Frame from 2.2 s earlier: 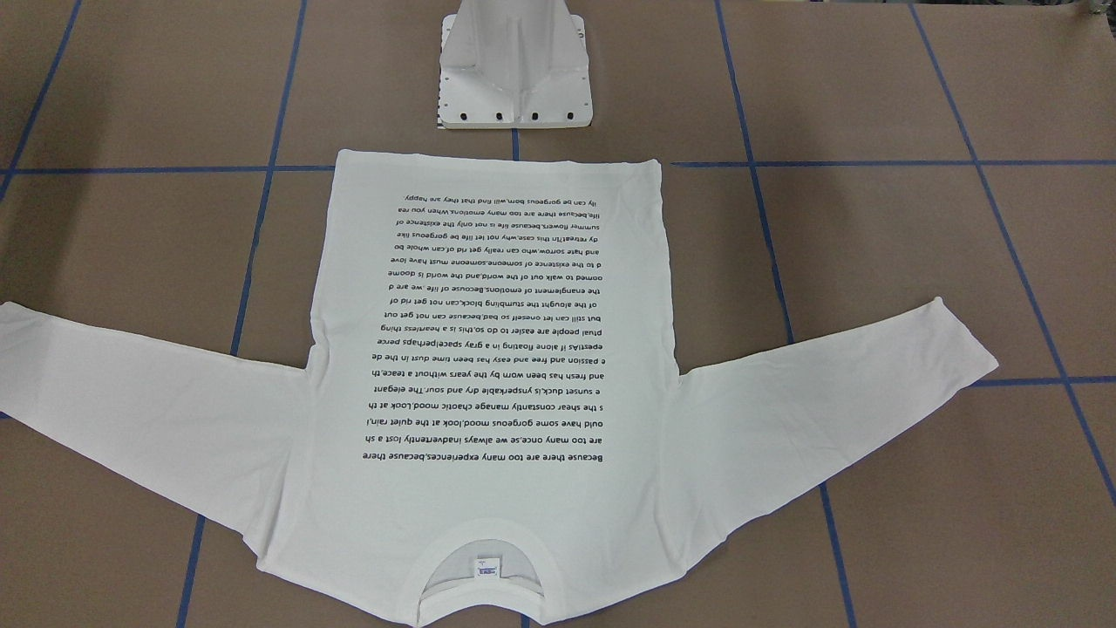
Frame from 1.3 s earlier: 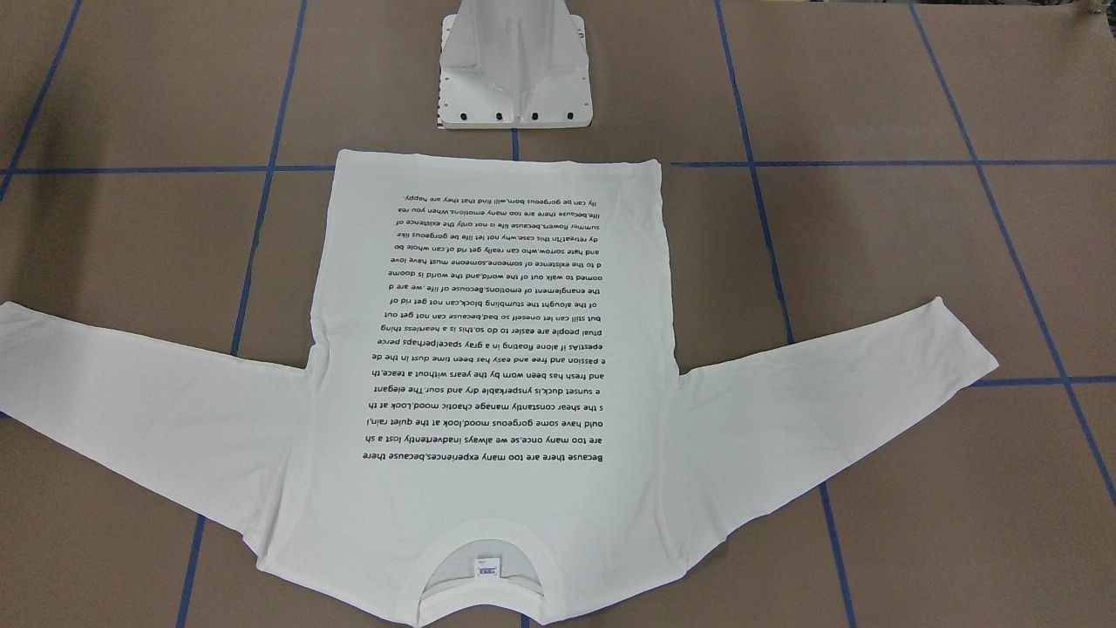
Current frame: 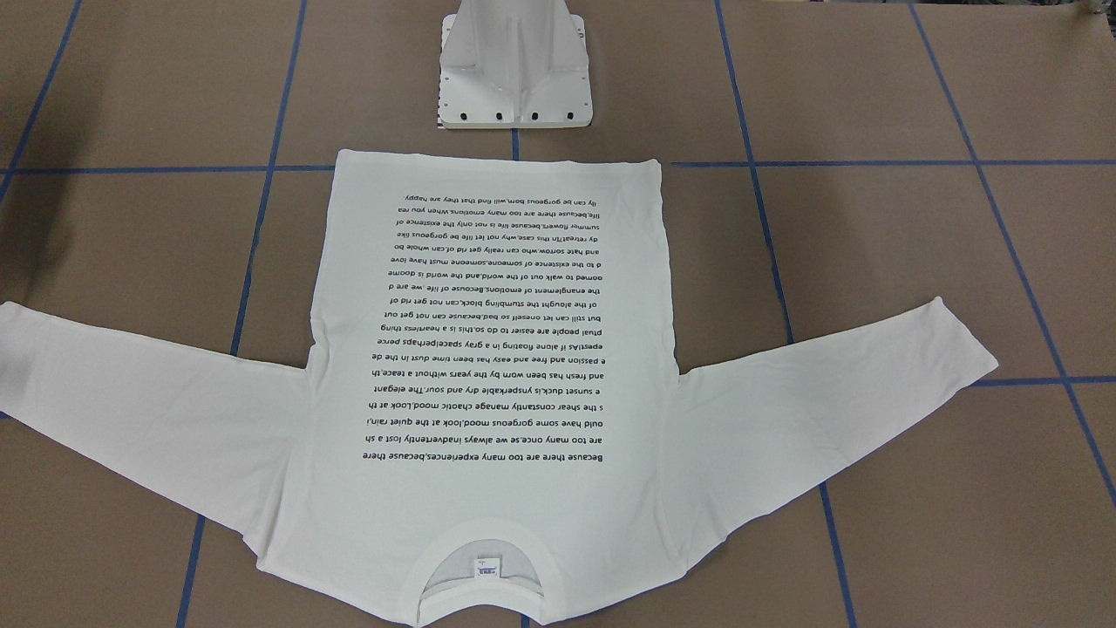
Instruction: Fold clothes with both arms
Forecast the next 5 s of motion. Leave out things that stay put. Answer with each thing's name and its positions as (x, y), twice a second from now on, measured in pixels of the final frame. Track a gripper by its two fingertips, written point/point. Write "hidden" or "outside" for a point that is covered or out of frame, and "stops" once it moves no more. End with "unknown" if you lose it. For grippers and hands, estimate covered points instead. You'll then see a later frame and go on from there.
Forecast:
white printed long-sleeve shirt: (488, 401) (488, 401) (488, 401) (488, 401) (488, 401) (497, 400) (517, 399) (537, 397) (546, 396) stops
robot's right gripper: outside (2, 328)/outside (5, 327)/outside (1, 325)/outside (2, 325)/outside (6, 328)/(6, 328) (88, 347)/(87, 347) (355, 374)/(354, 373) (637, 376)/(636, 376) (714, 342)/(672, 346) (667, 370)/(589, 372)

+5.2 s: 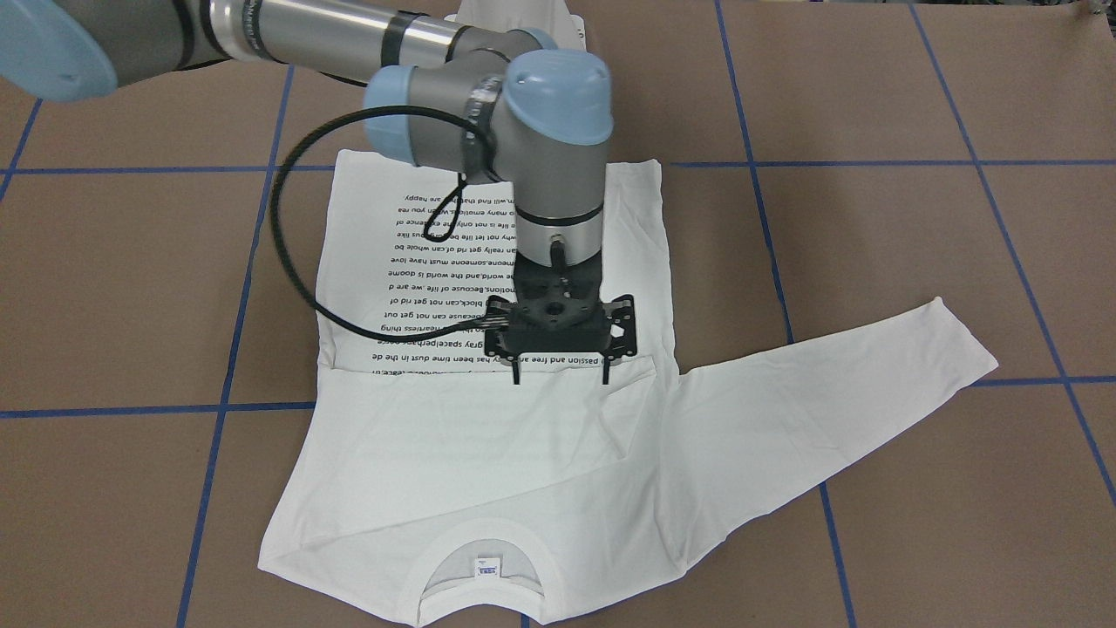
white printed long-sleeve shirt: (548, 396) (548, 396) (548, 396) (548, 396) (548, 396) (548, 396) (548, 396) (536, 397) (523, 398) (511, 399) (500, 397)
robot's left gripper: outside (1090, 302)/(1016, 275) (1025, 319)/(962, 292) (990, 319)/(935, 293) (968, 317)/(925, 295) (961, 318)/(927, 300) (939, 310)/(939, 310) (939, 313)/(939, 313) (901, 355)/(901, 355) (657, 351)/(657, 351) (417, 335)/(417, 335)
robot's right gripper: (605, 380)/(525, 380) (335, 349)/(249, 360) (154, 301)/(65, 318) (131, 291)/(41, 308) (129, 292)/(39, 309) (129, 292)/(39, 309) (129, 292)/(38, 309) (128, 292)/(38, 308) (123, 290)/(33, 307) (111, 290)/(21, 305) (99, 293)/(8, 306)

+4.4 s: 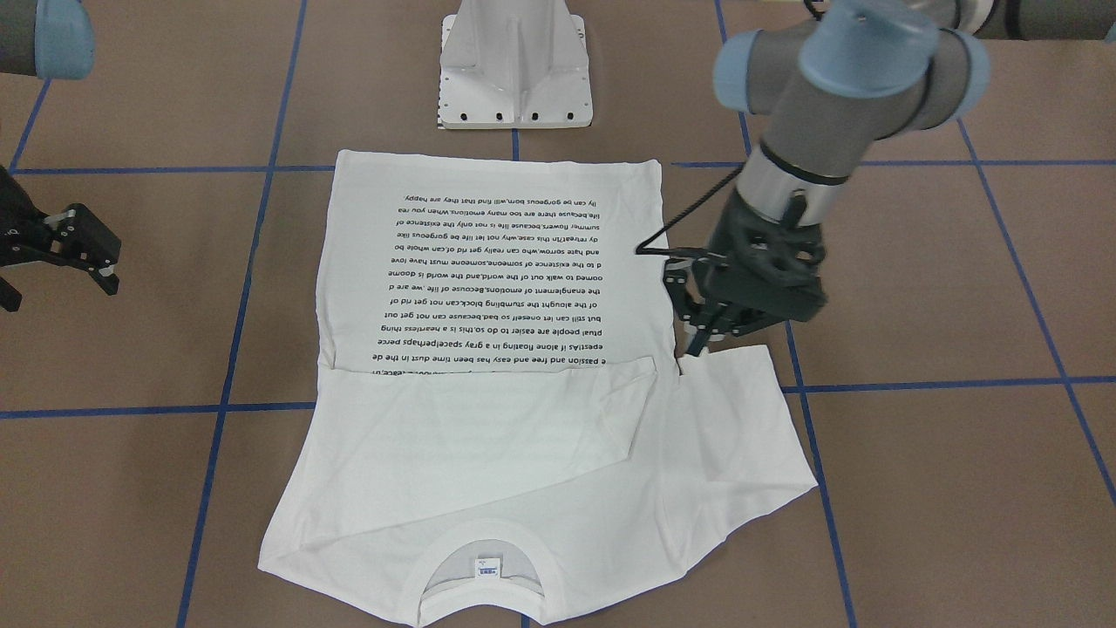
white printed long-sleeve shirt: (513, 399) (501, 397) (490, 394) stops
robot's left gripper: (691, 352)/(691, 352) (434, 339)/(433, 339) (381, 315)/(379, 314) (455, 302)/(414, 285) (601, 265)/(543, 237) (676, 219)/(622, 201) (681, 180)/(631, 169) (667, 171)/(637, 164) (656, 149)/(656, 149) (655, 155)/(641, 153) (662, 166)/(636, 162)
robot's right gripper: (112, 290)/(22, 305) (100, 292)/(9, 306) (95, 295)/(5, 306) (135, 291)/(54, 298) (251, 226)/(186, 228) (316, 152)/(258, 151) (330, 133)/(274, 132) stops

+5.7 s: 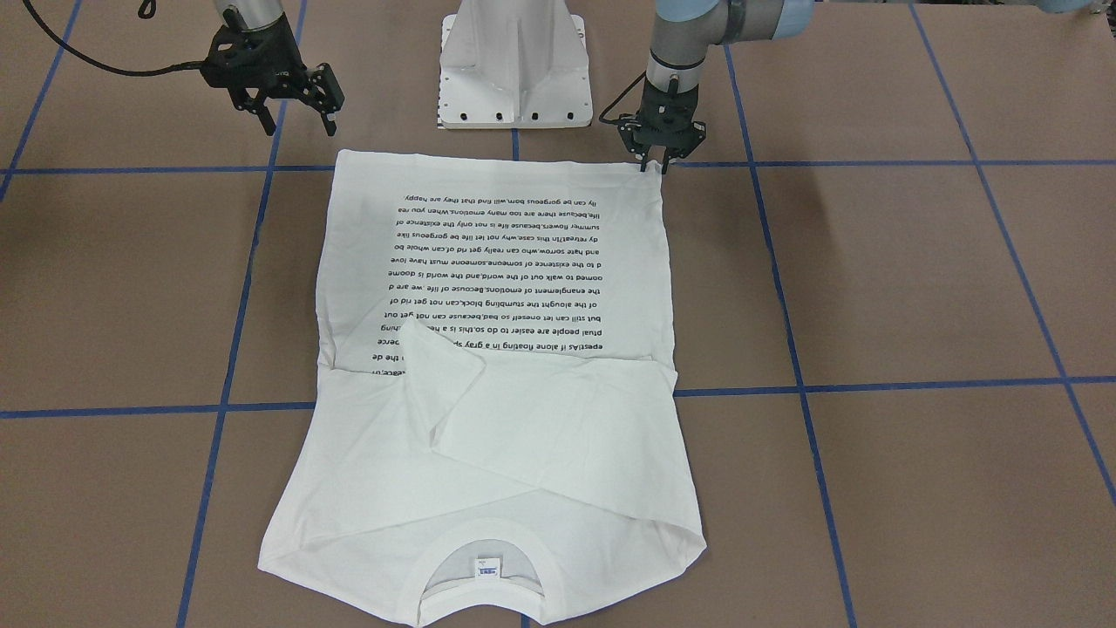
white printed long-sleeve shirt: (490, 394) (490, 394) (490, 394) (490, 394) (490, 394) (490, 393) (492, 387) (499, 366) (507, 346) (513, 345) (517, 374)
robot's left gripper: (663, 172)/(642, 170) (648, 168)/(647, 168) (634, 153)/(633, 153) (628, 150)/(627, 150) (627, 150)/(627, 150) (627, 150)/(627, 150) (625, 124)/(625, 124) (654, 23)/(654, 23) (696, 115)/(696, 115) (708, 282)/(707, 282) (708, 399)/(707, 399)
robot's right gripper: (331, 136)/(276, 135) (331, 137)/(275, 137) (344, 143)/(293, 146) (355, 151)/(321, 153) (363, 157)/(333, 158) (352, 161)/(347, 161) (338, 146)/(336, 146) (306, 62)/(304, 62) (296, 107)/(294, 107) (255, 251)/(253, 251) (282, 397)/(280, 397)

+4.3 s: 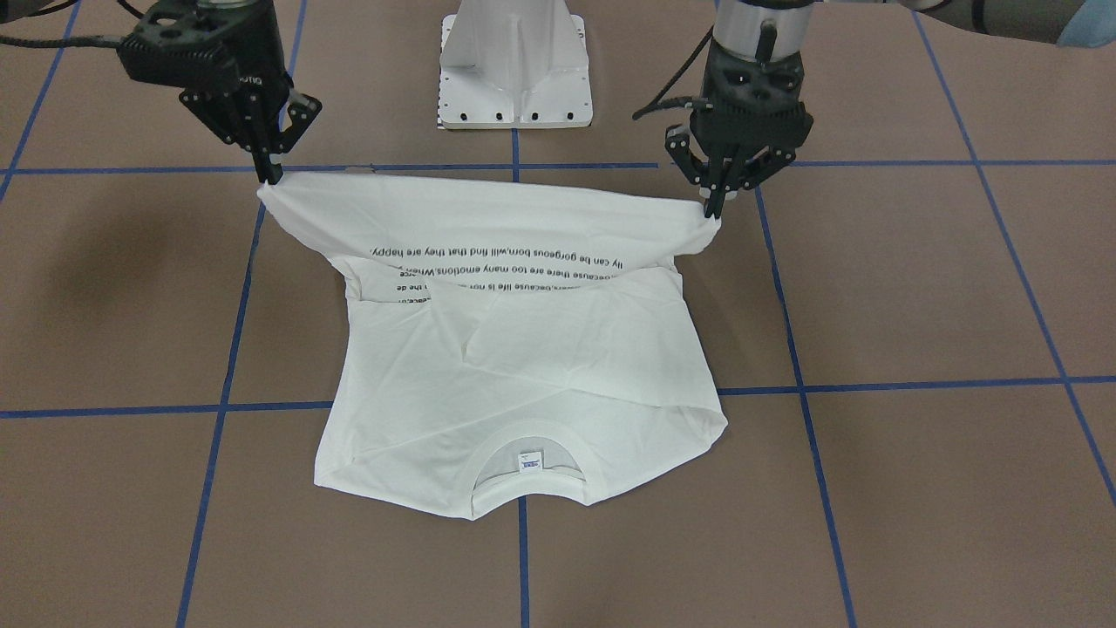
white printed long-sleeve shirt: (511, 333) (515, 363) (518, 384) (520, 386) (522, 386) (524, 386) (526, 386) (537, 390) (564, 401) (593, 424) (621, 447)
robot's left gripper: (711, 214)/(711, 214) (702, 367)/(702, 367) (728, 423)/(728, 423) (744, 435)/(724, 432) (757, 348)/(690, 331) (704, 295)/(648, 281) (697, 299)/(649, 288) (675, 297)/(669, 295) (725, 333)/(718, 332) (819, 491)/(811, 490) (837, 562)/(795, 551)
robot's right gripper: (274, 184)/(272, 183) (260, 349)/(257, 348) (302, 436)/(300, 435) (313, 452)/(297, 449) (347, 446)/(274, 433) (349, 438)/(271, 427) (351, 438)/(273, 426) (353, 437)/(275, 426) (357, 433)/(279, 423) (369, 426)/(291, 417) (427, 404)/(356, 395)

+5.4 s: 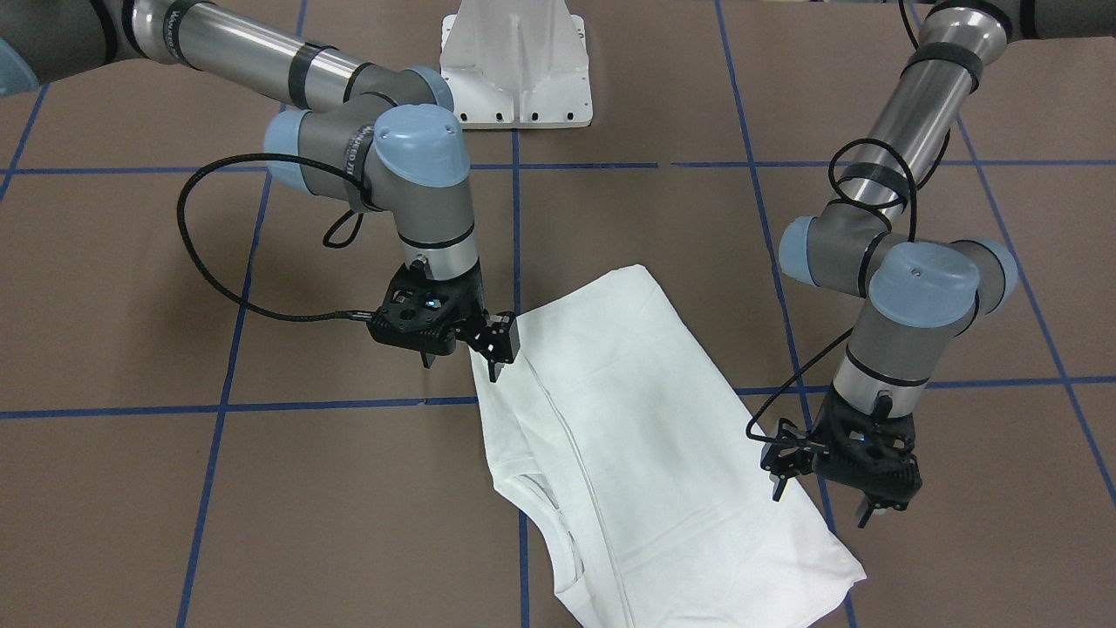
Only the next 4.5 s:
robot's left gripper: (856, 522)/(779, 497) (860, 513)/(784, 488) (862, 512)/(786, 487) (862, 512)/(786, 487) (863, 512)/(786, 487) (862, 512)/(785, 487) (804, 457)/(733, 438) (707, 294)/(654, 285) (653, 265)/(611, 264) (656, 284)/(626, 286)
robot's right gripper: (493, 378)/(432, 365) (512, 368)/(465, 357) (509, 363)/(466, 354) (502, 362)/(461, 354) (489, 361)/(473, 358) (483, 360)/(479, 359) (494, 347)/(489, 346) stops

